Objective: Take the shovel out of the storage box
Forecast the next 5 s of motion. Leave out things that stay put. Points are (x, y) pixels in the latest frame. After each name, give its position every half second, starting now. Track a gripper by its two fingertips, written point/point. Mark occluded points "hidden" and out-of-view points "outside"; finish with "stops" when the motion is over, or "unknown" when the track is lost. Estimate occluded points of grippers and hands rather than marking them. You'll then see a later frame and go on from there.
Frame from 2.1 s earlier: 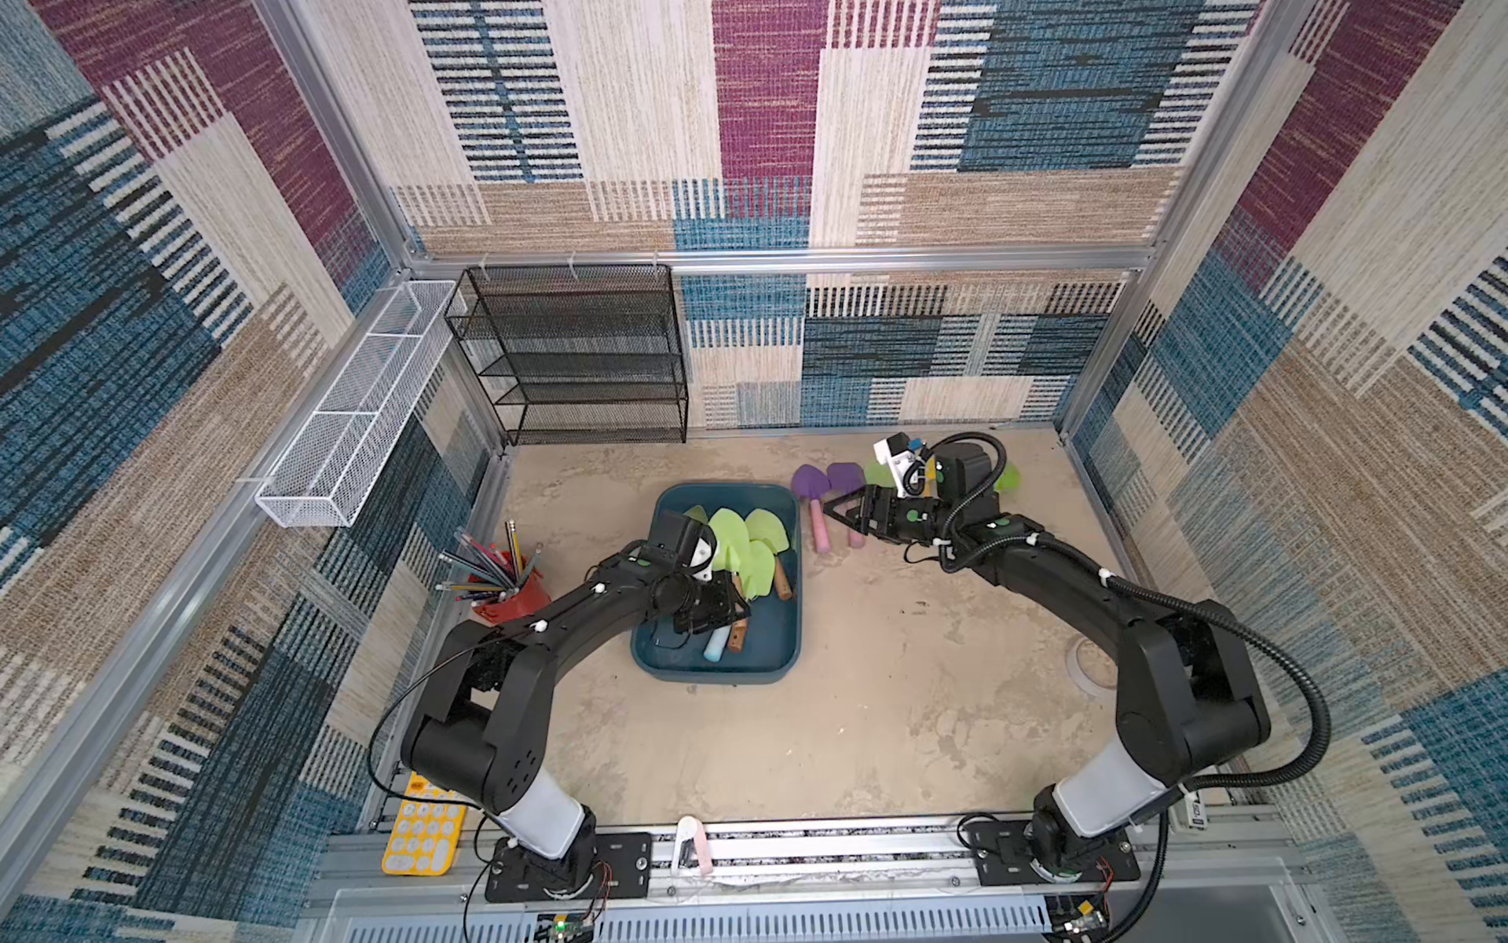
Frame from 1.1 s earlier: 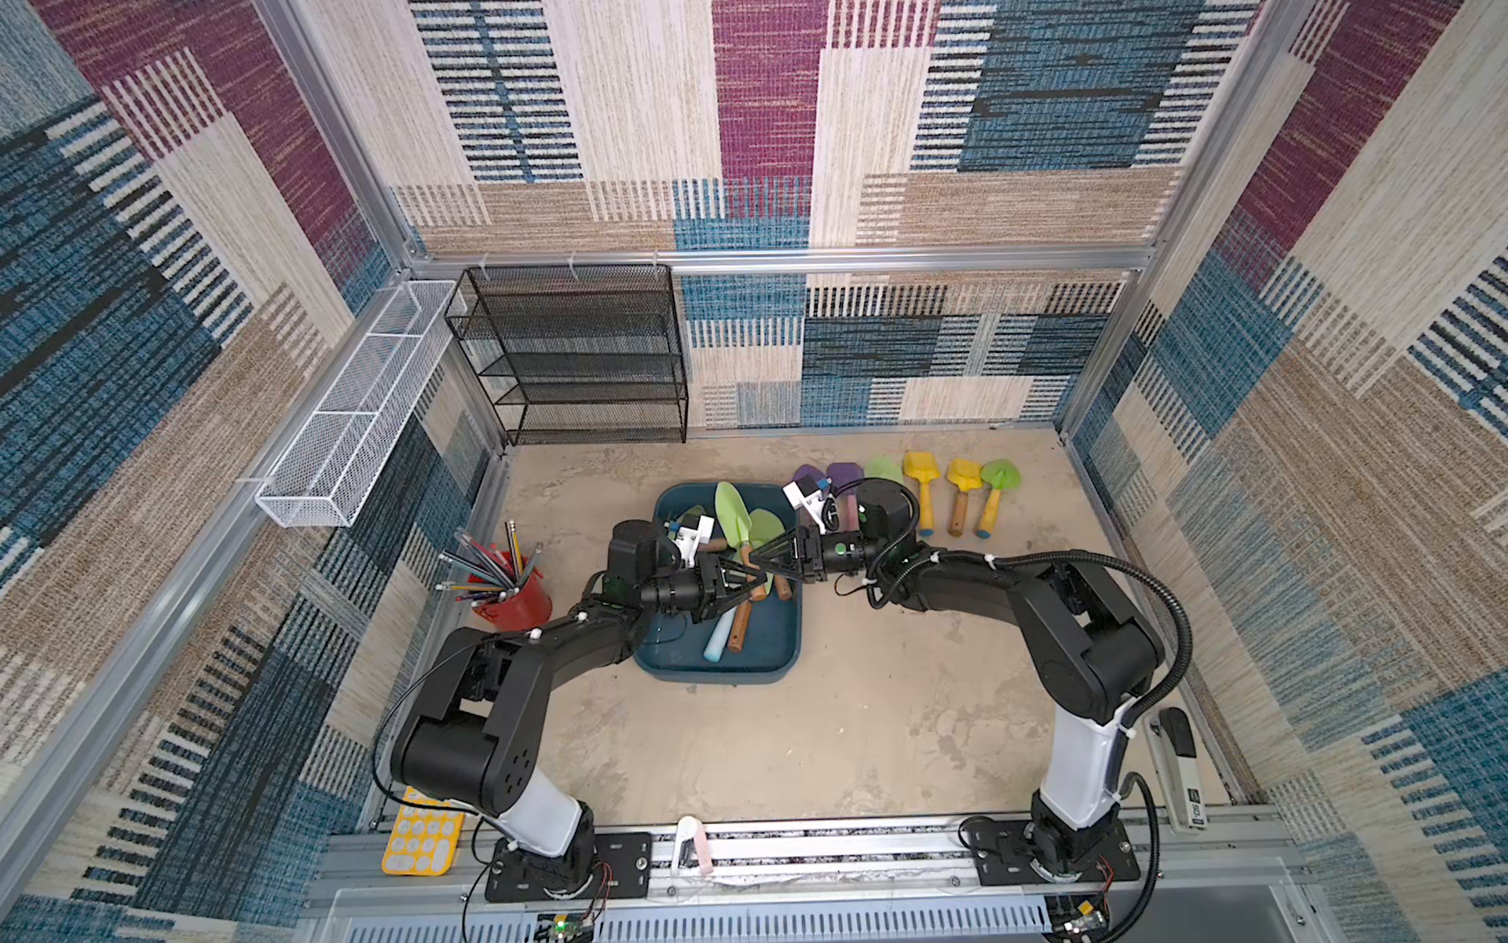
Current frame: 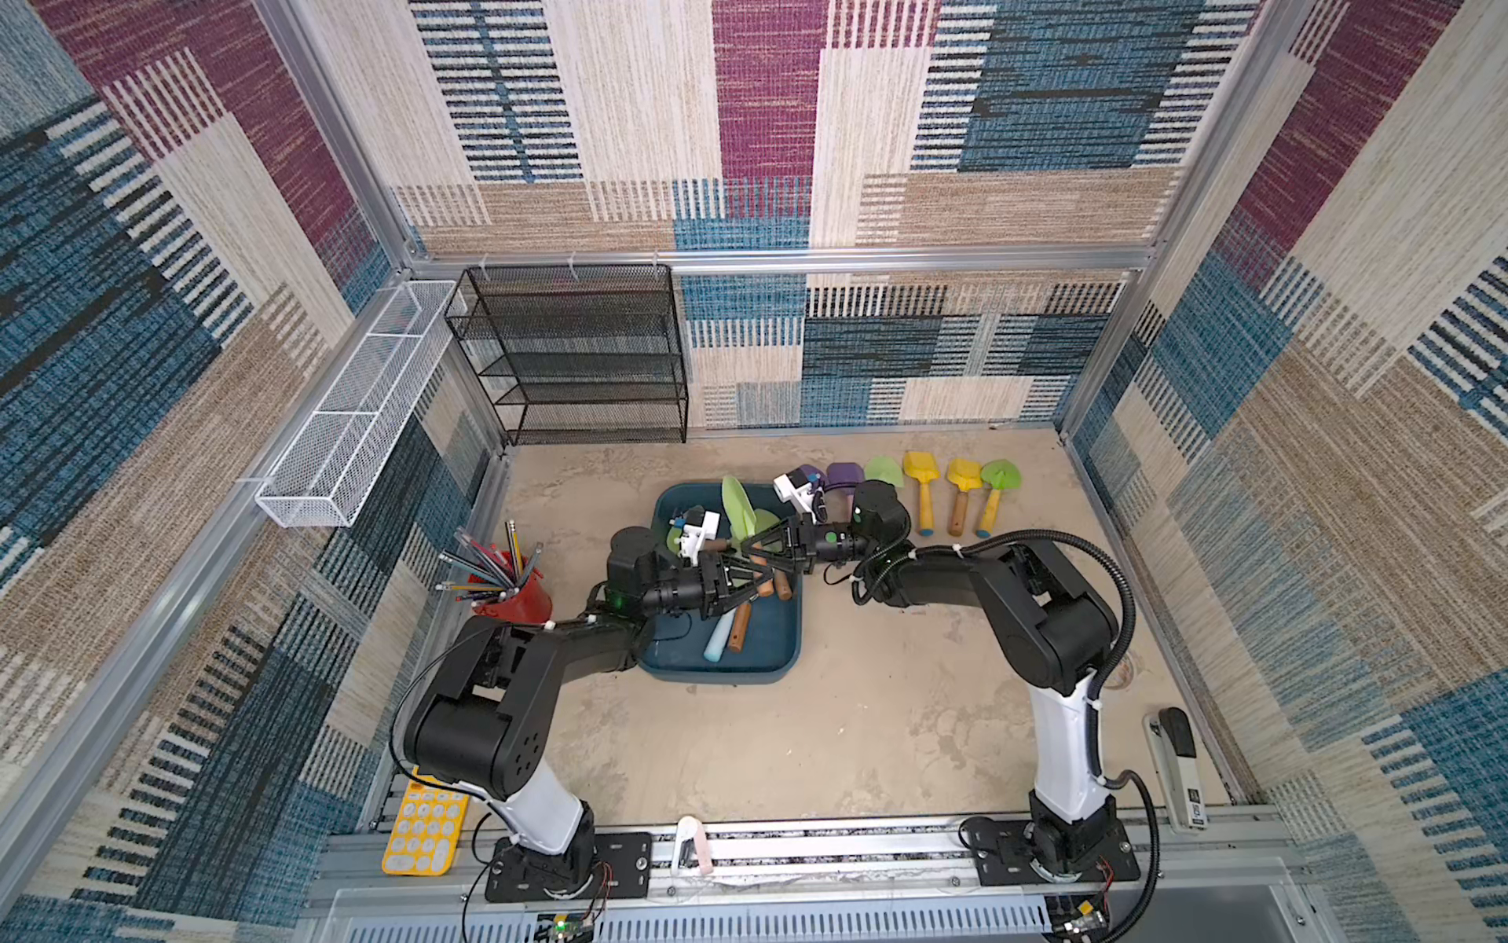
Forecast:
green shovel with wooden handle: (745, 530) (752, 528) (767, 515) (800, 510) (819, 552) (836, 595) (830, 610) (824, 610) stops
robot's left gripper: (769, 581)/(772, 575) (769, 586)/(773, 575) (754, 575)/(767, 563) (712, 595)/(736, 585) (700, 604)/(727, 595) (702, 609)/(729, 601) (710, 621)/(736, 613) (713, 624)/(739, 616) (715, 627)/(742, 619) (729, 620)/(753, 616) (729, 631)/(751, 631)
robot's right gripper: (744, 545)/(744, 550) (747, 542)/(747, 547) (759, 524)/(761, 528) (790, 517)/(798, 520) (831, 556)/(842, 557) (836, 609)/(848, 610) (825, 622)/(838, 622) (819, 621)/(834, 622) (810, 623)/(827, 624) (810, 602)/(842, 604) (821, 593)/(854, 596)

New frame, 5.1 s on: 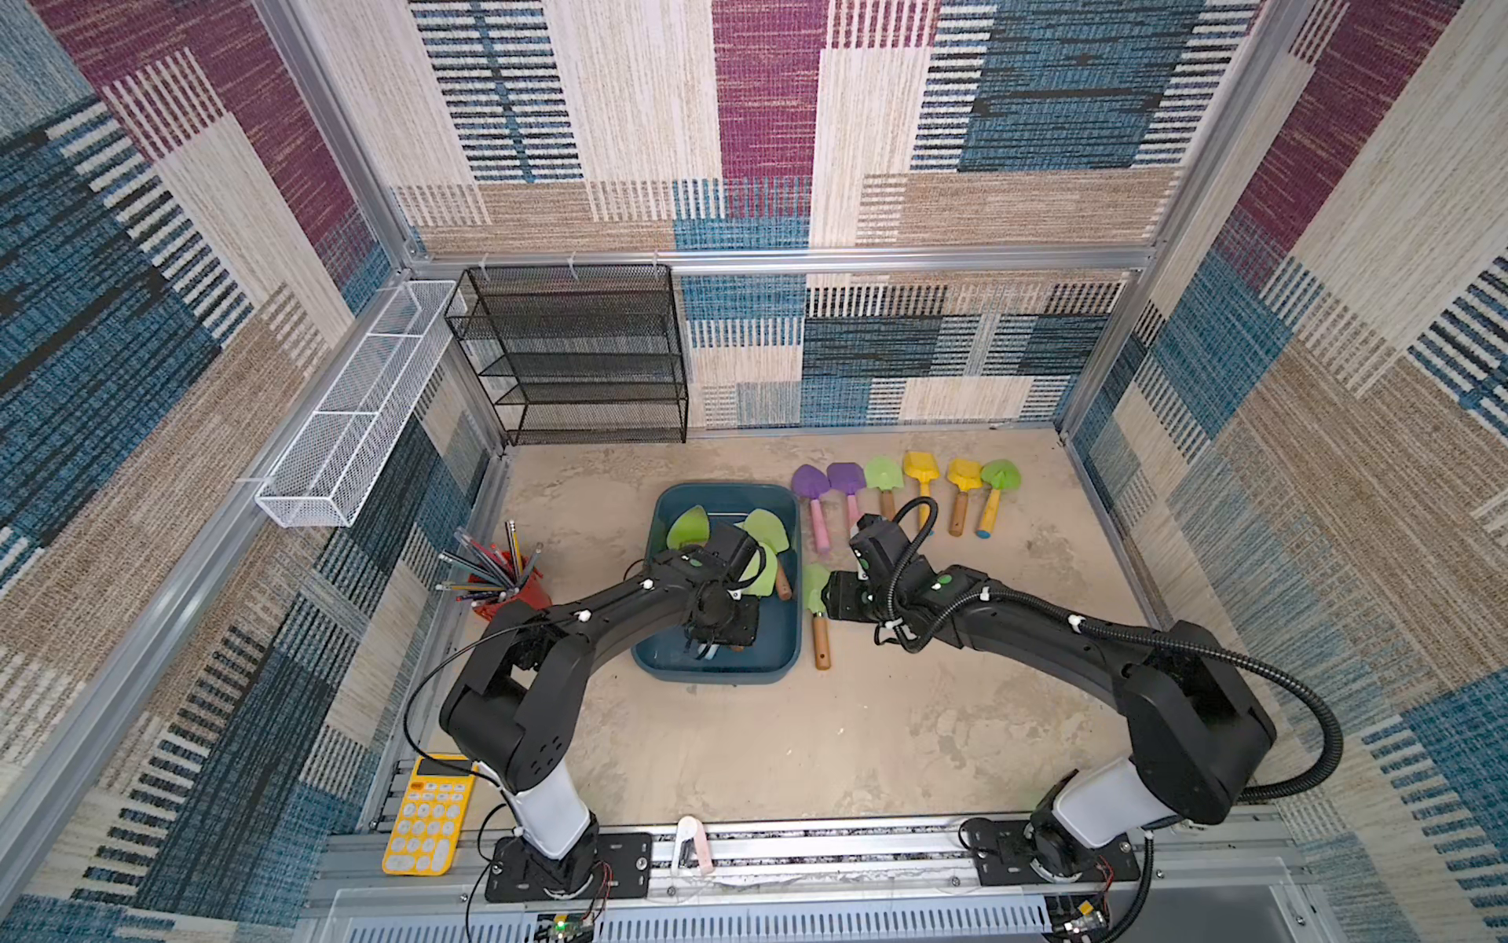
green shovel with wooden handle: (747, 594) (747, 592) (747, 590) (735, 572) (724, 554) (726, 553) (729, 551) (729, 546) (732, 537) (745, 520) (789, 526)
robot's left gripper: (729, 634)/(751, 635) (730, 641)/(749, 643) (732, 639)/(744, 640) (729, 619)/(742, 619) (722, 609)/(732, 604) (734, 600)/(740, 593) (737, 597)/(742, 589) (739, 592)/(744, 585) (739, 592)/(744, 583) (727, 587)/(740, 574) (706, 623)/(733, 616)
robot's right gripper: (824, 595)/(856, 597) (825, 596)/(856, 598) (829, 596)/(859, 598) (816, 577)/(851, 579) (762, 566)/(792, 569) (730, 568)/(747, 577) (729, 566)/(736, 579) (726, 562)/(727, 572) (728, 559)/(728, 567) (740, 541)/(743, 548) (779, 543)/(787, 546)

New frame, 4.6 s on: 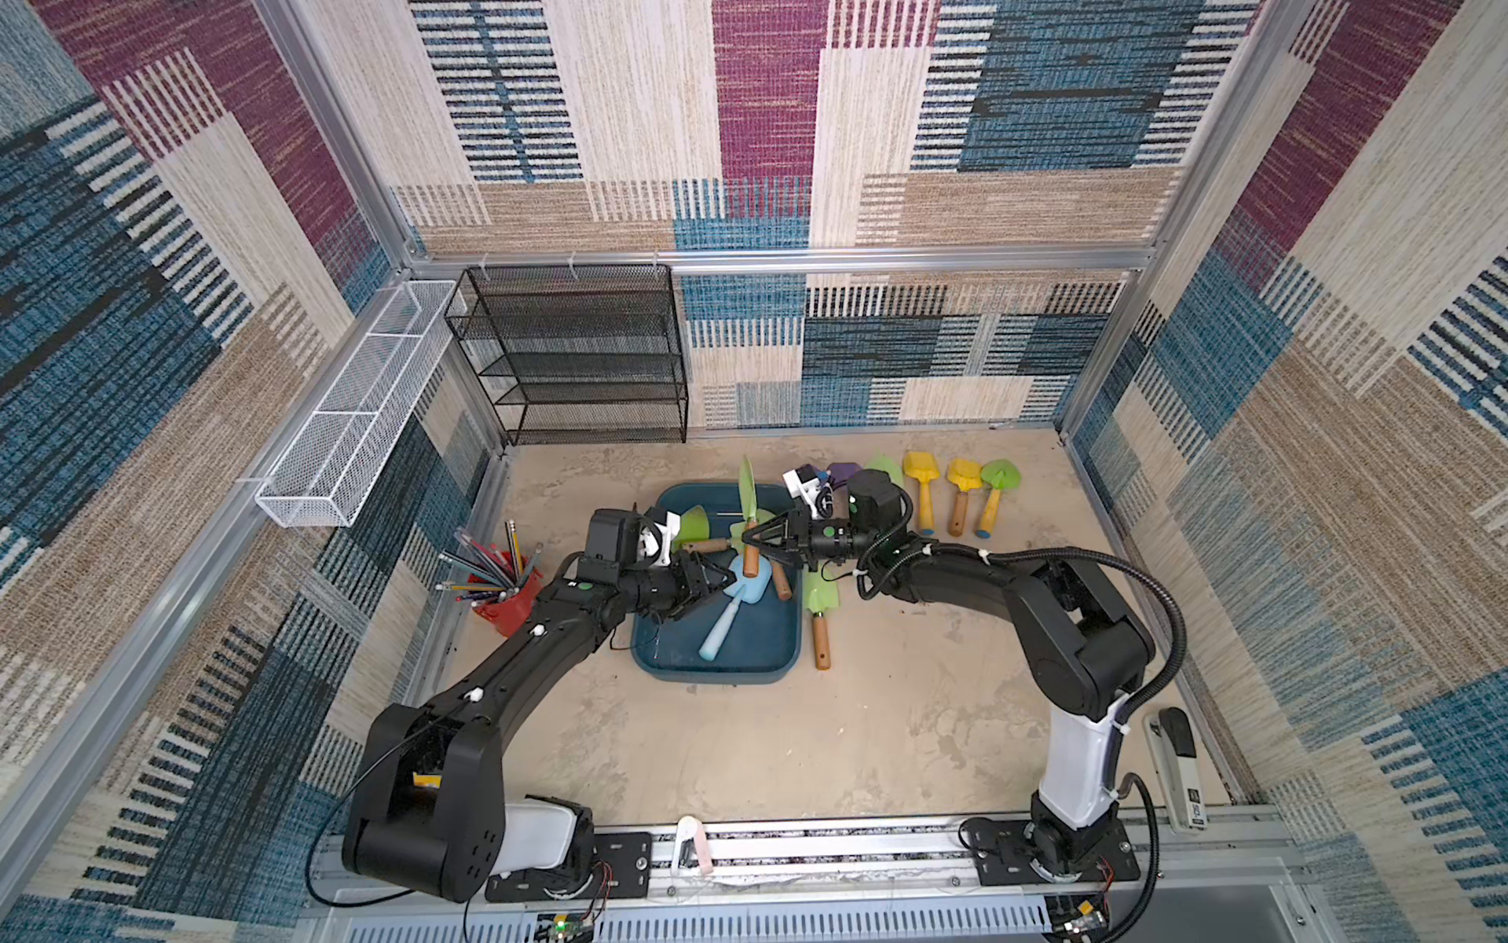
green shovel with wooden handle: (749, 516) (799, 528) (841, 568) (861, 592) (863, 605) stops
light blue shovel: (735, 604) (735, 604) (735, 604) (735, 604) (735, 604) (735, 604) (735, 604) (735, 604) (735, 599) (735, 573) (728, 556)
robot's left gripper: (719, 591)/(735, 578) (700, 626)/(729, 620) (696, 636)/(727, 634) (703, 644)/(733, 644) (710, 652)/(737, 651) (711, 654)/(738, 654) (712, 659)/(739, 658) (720, 657)/(739, 657) (723, 652)/(737, 652) (726, 633)/(740, 632) (724, 616)/(736, 612)
robot's right gripper: (745, 537)/(748, 543) (791, 550)/(800, 553) (836, 593)/(847, 595) (859, 618)/(871, 620) (861, 629)/(873, 631) (855, 625)/(873, 626) (852, 638)/(871, 640) (856, 614)/(884, 616) (857, 609)/(883, 611) (842, 597)/(868, 600) (801, 588)/(827, 591)

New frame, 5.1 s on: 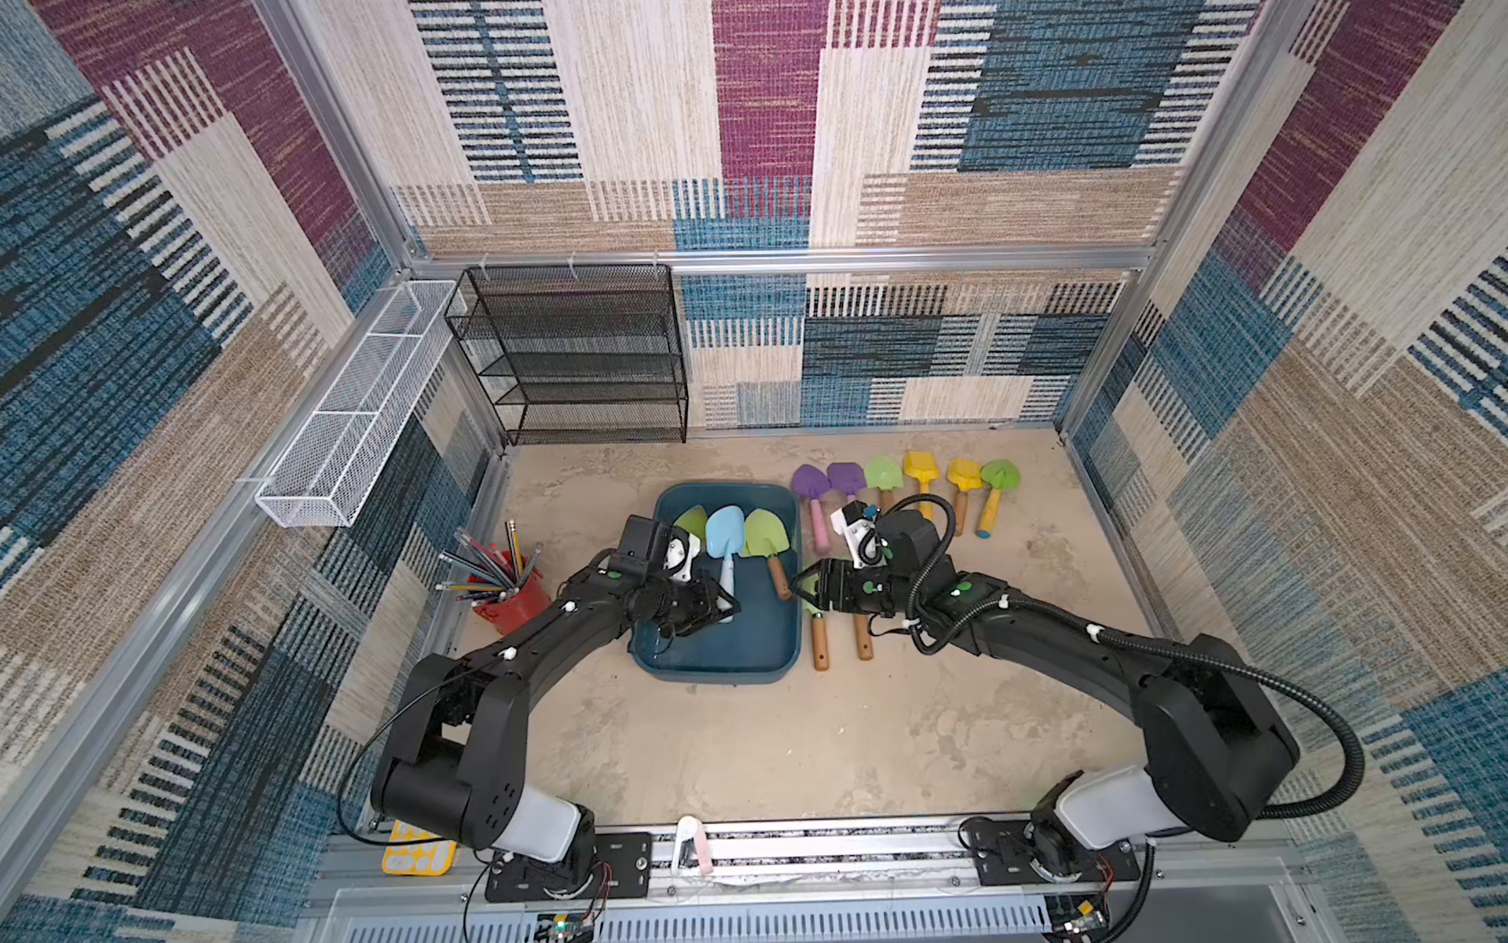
light blue shovel: (726, 552) (731, 547) (735, 542) (740, 540) (745, 540) (748, 537) (770, 530) (807, 516) (858, 519) (896, 561) (902, 590)
robot's left gripper: (727, 614)/(738, 608) (739, 601)/(747, 593) (747, 596)/(752, 588) (751, 593)/(756, 585) (755, 593)/(759, 586) (756, 595)/(762, 584) (746, 581)/(757, 569) (715, 578)/(735, 567) (728, 584)/(749, 576) (740, 584)/(763, 578) (748, 587)/(770, 581)
robot's right gripper: (789, 584)/(814, 588) (754, 576)/(770, 586) (747, 562)/(754, 577) (740, 546)/(743, 561) (740, 540)/(740, 549) (742, 541)/(742, 547) (765, 532)/(766, 538) (801, 516)/(805, 521) (854, 525)/(862, 527) (892, 570)/(903, 571) (899, 600)/(910, 601)

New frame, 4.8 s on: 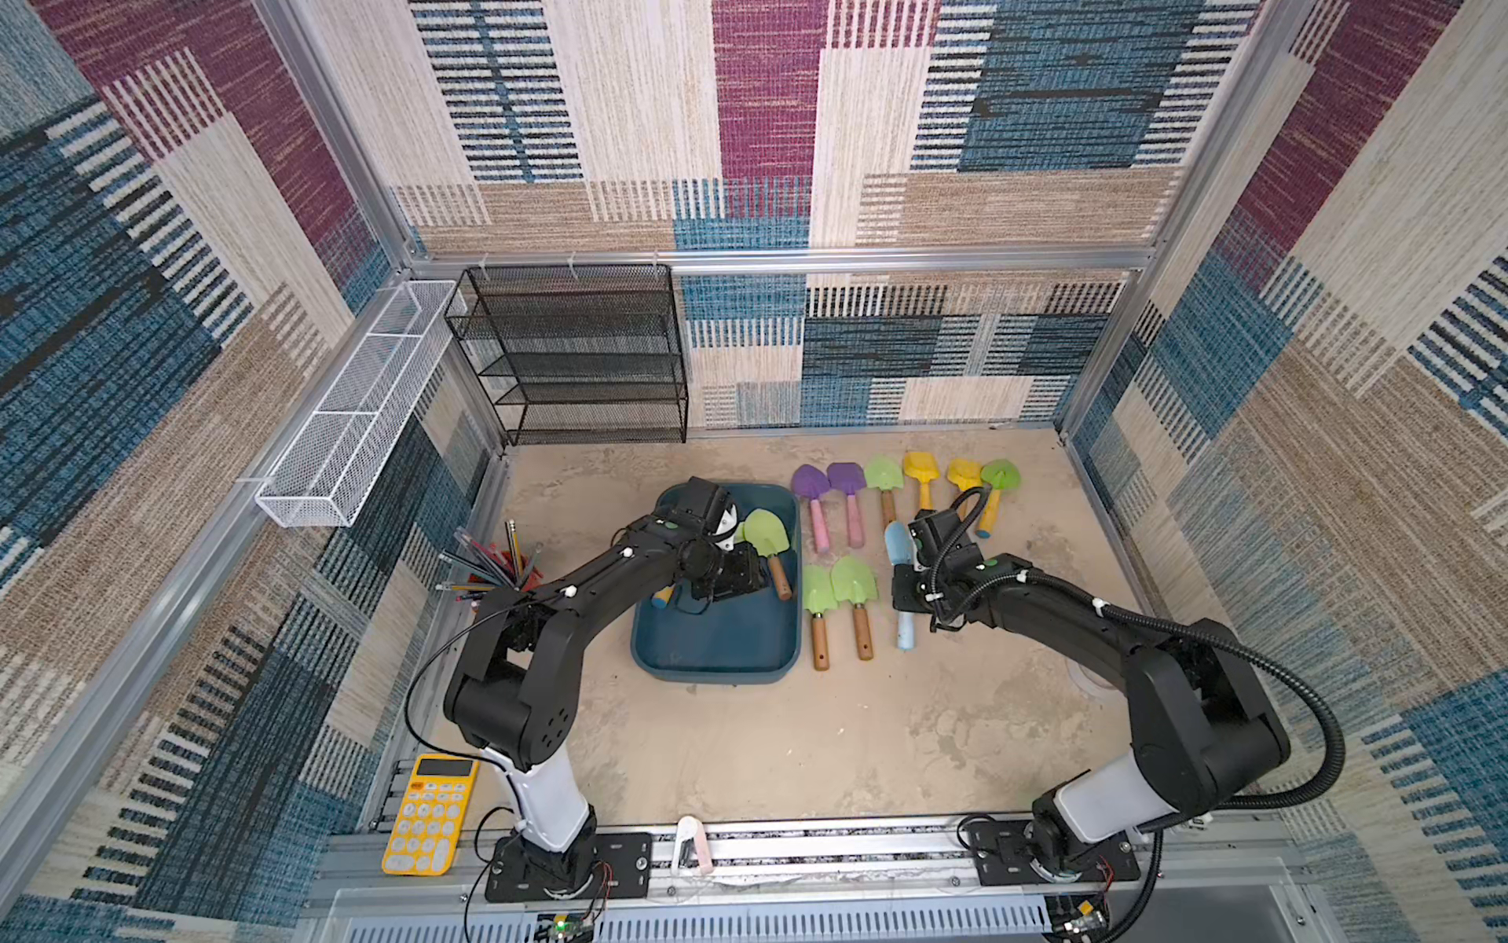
green shovel with wooden handle: (770, 552) (770, 552) (770, 552) (770, 552) (770, 552) hidden hidden hidden hidden (735, 545) (735, 546)
robot's right gripper: (899, 591)/(909, 591) (899, 606)/(909, 606) (900, 613)/(915, 614) (891, 611)/(909, 613) (889, 588)/(917, 592) (890, 593)/(918, 597) (885, 599)/(912, 603) (886, 598)/(912, 602) (878, 581)/(905, 585) (841, 567)/(865, 573) (796, 563)/(812, 570)

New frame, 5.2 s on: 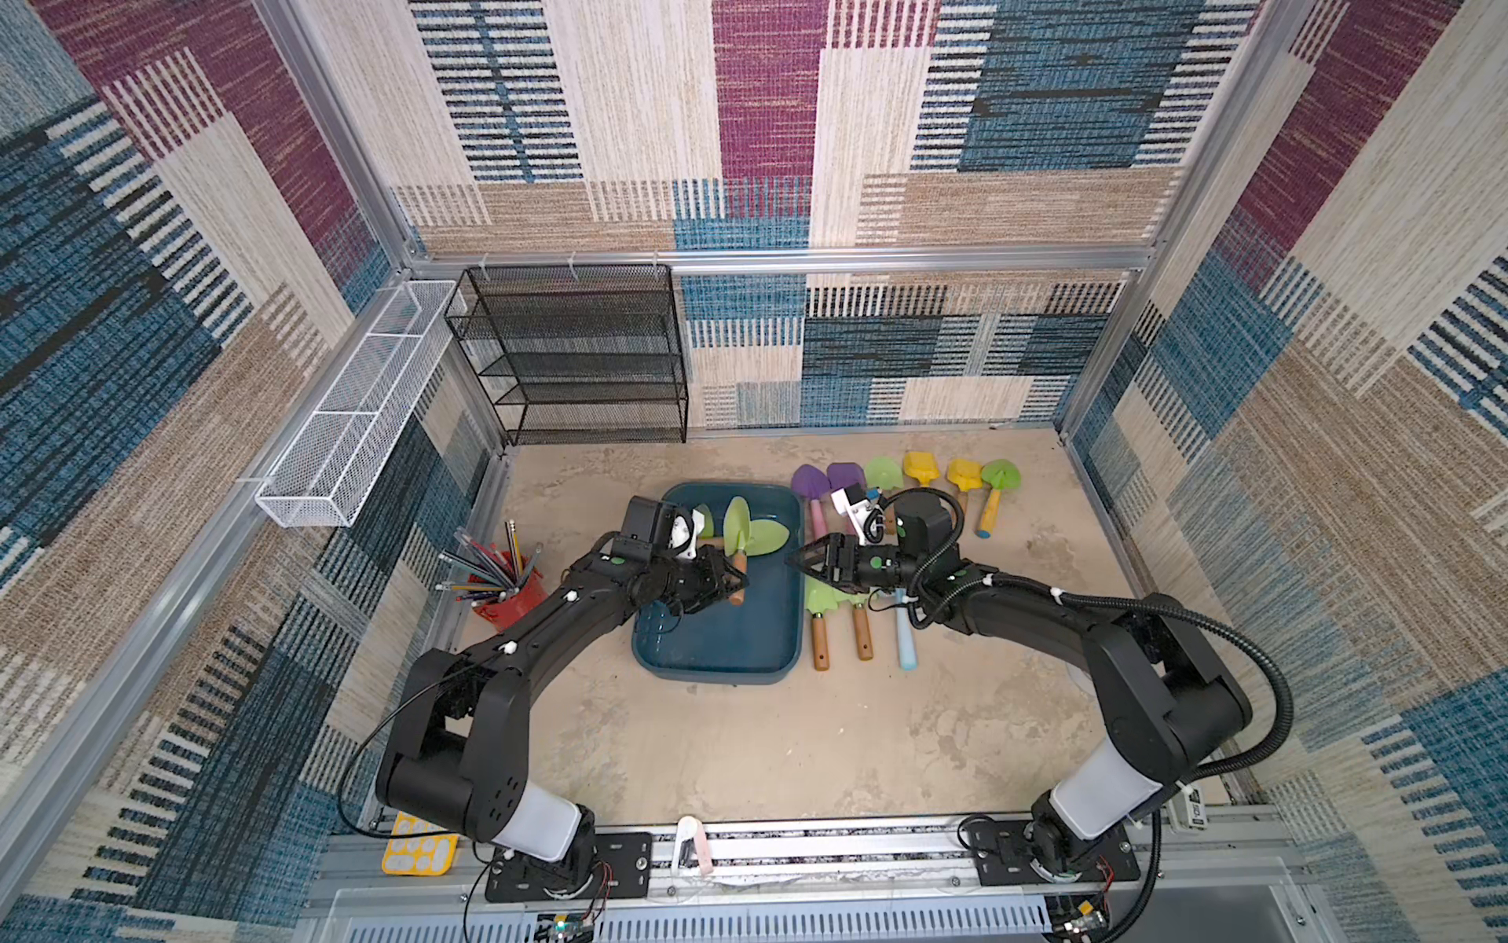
green shovel with wooden handle: (735, 547) (749, 542) (752, 539) (752, 535) (754, 538) (787, 526) (829, 523) (867, 540) (905, 568) (918, 579) (932, 588)
robot's left gripper: (738, 588)/(747, 582) (752, 581)/(759, 574) (755, 577)/(761, 570) (757, 575)/(762, 568) (752, 573)/(765, 558) (716, 557)/(736, 542) (697, 555)/(721, 541) (690, 538)/(716, 525) (695, 527)/(722, 517) (703, 549)/(730, 542) (710, 571)/(739, 570)
robot's right gripper: (786, 559)/(800, 567) (765, 553)/(773, 564) (755, 544)/(758, 554) (749, 543)/(750, 549) (754, 544)/(754, 549) (784, 533)/(785, 538) (824, 530)/(827, 535) (861, 550)/(869, 554) (897, 580)/(907, 583) (910, 593)/(921, 597) (927, 598)/(939, 601)

